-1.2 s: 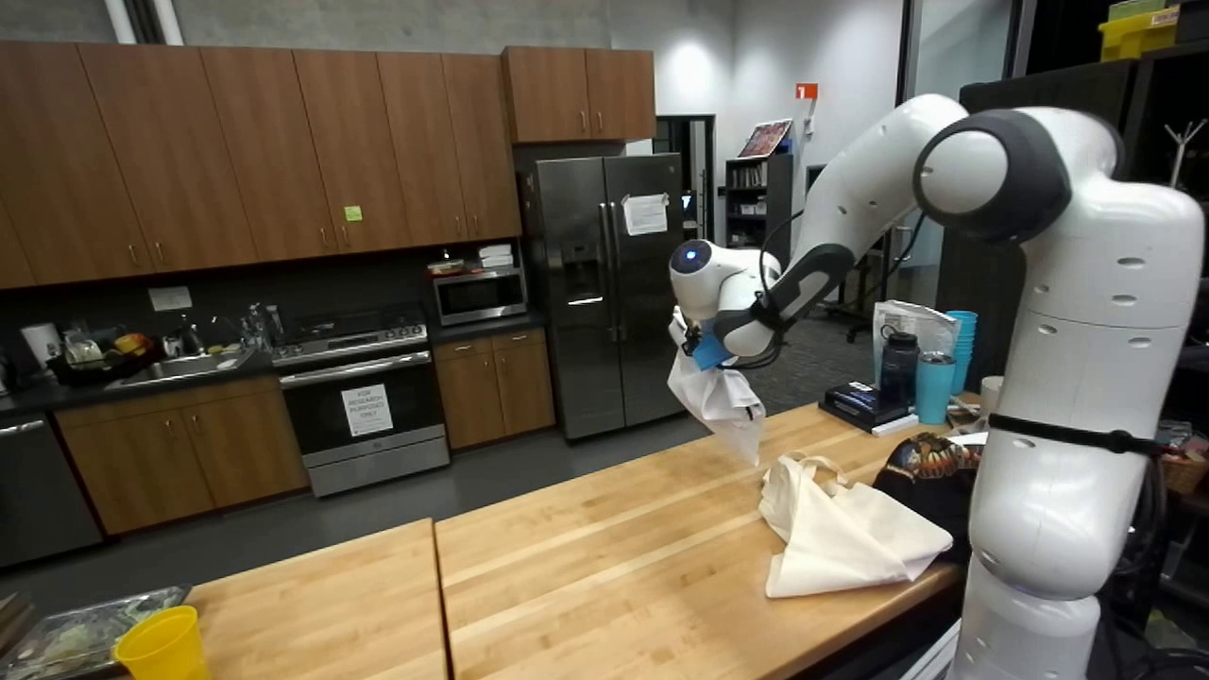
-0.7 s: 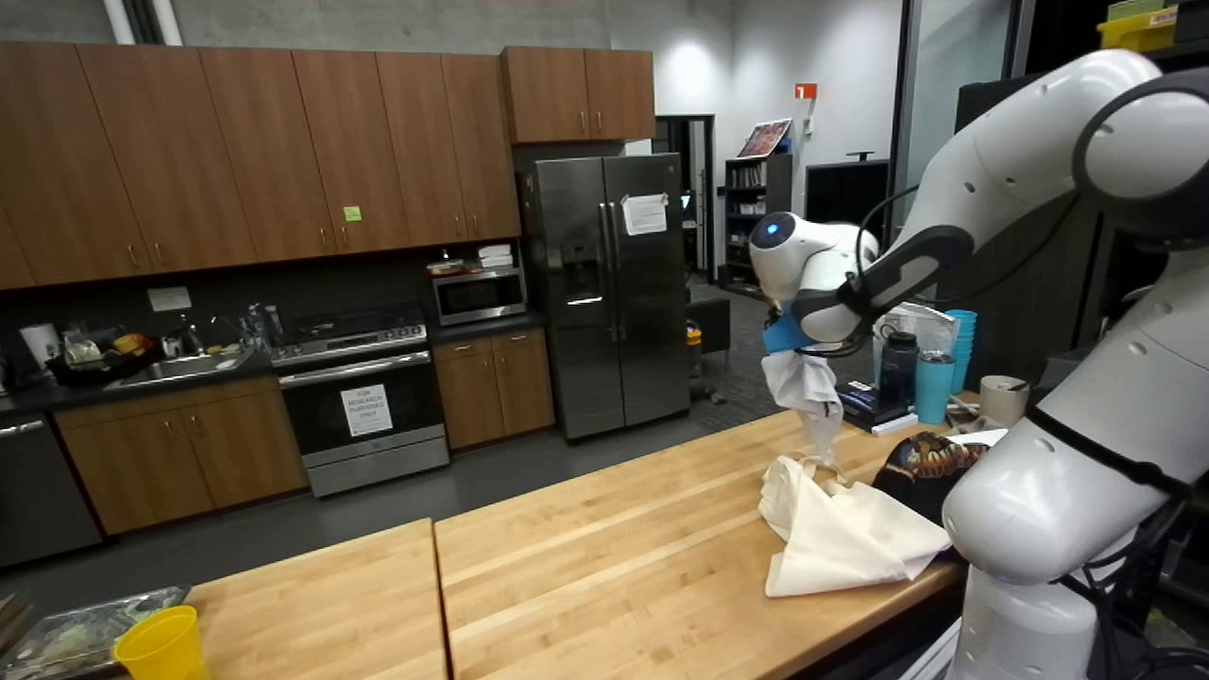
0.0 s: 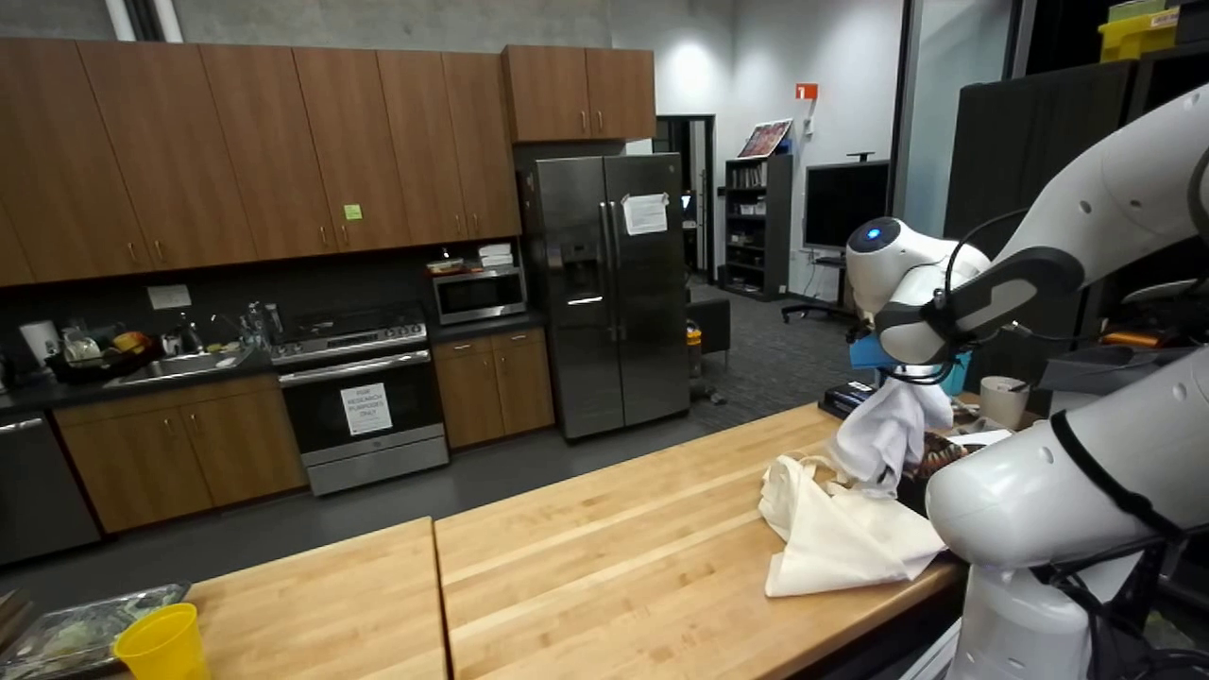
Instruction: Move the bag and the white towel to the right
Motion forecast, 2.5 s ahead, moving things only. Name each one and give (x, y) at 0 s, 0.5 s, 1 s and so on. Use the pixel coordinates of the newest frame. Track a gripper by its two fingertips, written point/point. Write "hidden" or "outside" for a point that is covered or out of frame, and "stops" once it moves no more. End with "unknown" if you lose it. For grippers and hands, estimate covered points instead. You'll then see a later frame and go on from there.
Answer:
white towel: (886, 433) (877, 457) stops
gripper: (903, 367)/(893, 368) (901, 367)/(891, 367) (894, 364)/(875, 366) (826, 375)/(787, 388) (772, 431)/(736, 451) (764, 418)/(729, 438)

